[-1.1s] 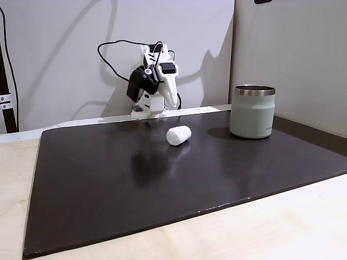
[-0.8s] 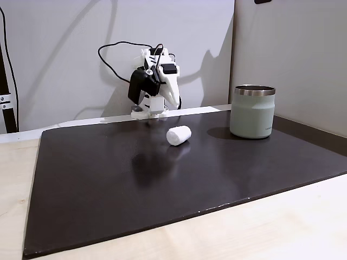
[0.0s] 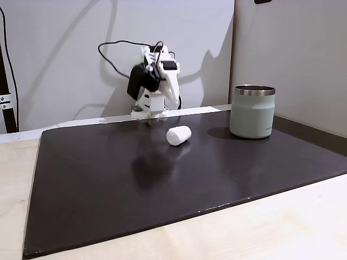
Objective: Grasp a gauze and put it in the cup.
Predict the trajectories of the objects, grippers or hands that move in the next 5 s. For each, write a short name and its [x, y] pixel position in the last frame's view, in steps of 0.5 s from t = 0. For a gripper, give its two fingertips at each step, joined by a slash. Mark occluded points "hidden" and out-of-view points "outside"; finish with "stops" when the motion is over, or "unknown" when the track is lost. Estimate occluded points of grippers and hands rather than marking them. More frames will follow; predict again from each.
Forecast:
white gauze roll: [179, 135] [179, 135] [179, 135] [179, 135] [178, 135] [173, 132] [174, 107] [194, 73] [221, 72] [238, 76] [254, 79]
white robot gripper: [175, 103]/[177, 103] [169, 82]/[173, 82] [159, 97]/[171, 94] [166, 119]/[185, 118] [169, 135]/[189, 136] [166, 137]/[183, 138] [169, 113]/[183, 114] [189, 80]/[205, 81] [215, 78]/[232, 79] [231, 81]/[247, 82] [247, 84]/[263, 84]

